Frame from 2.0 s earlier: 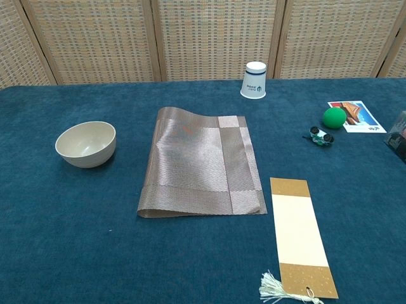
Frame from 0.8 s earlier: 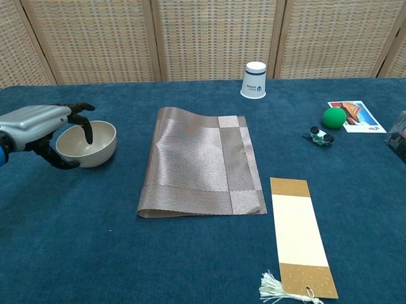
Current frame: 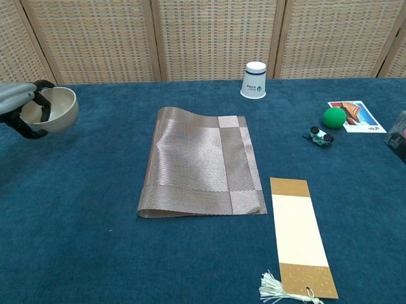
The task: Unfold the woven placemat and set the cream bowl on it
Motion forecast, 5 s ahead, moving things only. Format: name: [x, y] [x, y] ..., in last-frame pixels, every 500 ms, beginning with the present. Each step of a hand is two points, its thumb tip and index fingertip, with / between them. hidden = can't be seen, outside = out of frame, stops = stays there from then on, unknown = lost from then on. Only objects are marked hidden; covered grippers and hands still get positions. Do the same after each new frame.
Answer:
cream bowl: [49, 110] [16, 126] [13, 127] stops
left robot hand: [46, 132]/[44, 121] [10, 143]/[11, 130] [26, 117]/[18, 56] [132, 132]/[161, 108] [198, 196]/[230, 185] [221, 211]/[255, 203] [227, 216]/[259, 209] [227, 214]/[256, 207] [228, 210]/[252, 204] [237, 207]/[251, 203] [241, 202]/[254, 198]

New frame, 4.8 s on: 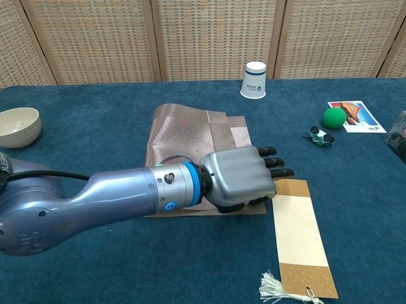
woven placemat: [199, 162] [199, 161] [196, 160] [193, 159] [192, 158] [187, 154] [165, 155] [141, 163] stops
left robot hand: [242, 205]/[251, 203] [239, 198]/[259, 191] [237, 194]/[248, 190] [235, 190]/[239, 188] [231, 171]/[235, 168] [171, 128]/[176, 123] [65, 132]/[80, 106] outside outside outside outside
right robot hand: outside outside outside outside outside outside outside outside outside [368, 187]/[306, 136] [317, 198]/[259, 153]

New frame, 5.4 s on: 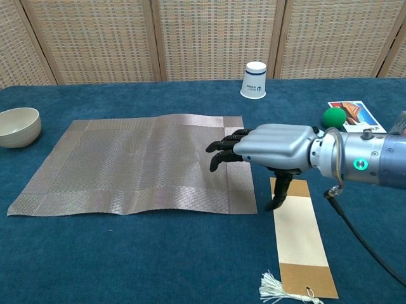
woven placemat: [142, 165] [142, 165] [142, 165] [142, 165] [141, 164] [140, 163] [143, 165] [148, 167] [175, 175] [208, 186] [217, 191]
right robot hand: [267, 208]/[213, 170] [253, 216]/[201, 179] [251, 217]/[200, 179] [251, 214]/[203, 175] [247, 204]/[197, 165] [241, 195]/[195, 157] [232, 185]/[218, 171] [238, 185]/[230, 177] [275, 192]/[268, 185] [319, 201]/[312, 194] [331, 213]/[323, 205]

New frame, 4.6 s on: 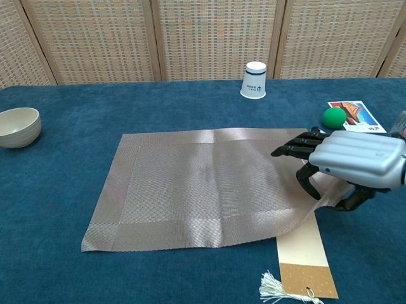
cream bowl: [12, 128] [12, 128] [12, 128] [12, 128] [12, 128] [12, 128] [12, 128] [12, 128] [10, 128] [14, 109] [95, 119]
woven placemat: [213, 187] [218, 192] [225, 196] [232, 199] [234, 200] [236, 201] stops
small green toy car: [321, 137] [326, 139] [331, 141] [334, 142] hidden [334, 142] stops
left robot hand: outside outside outside outside outside outside outside [0, 146]/[2, 122] [1, 149]/[0, 134] [8, 133]/[1, 122] [80, 142]/[75, 130]
right robot hand: [325, 205]/[318, 198] [333, 215]/[324, 207] [343, 222]/[330, 212] [358, 222]/[316, 192] [367, 220]/[289, 163] outside outside outside outside outside outside

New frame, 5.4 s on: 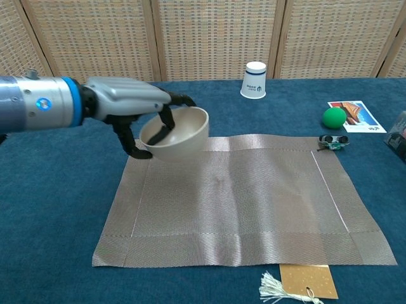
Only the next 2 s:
cream bowl: [174, 134] [229, 174] [236, 175] [232, 176] [232, 176]
left robot hand: [150, 155]/[150, 143] [200, 191]/[213, 173] [197, 169]/[247, 122] [134, 104]/[172, 42] [15, 80]/[22, 1]

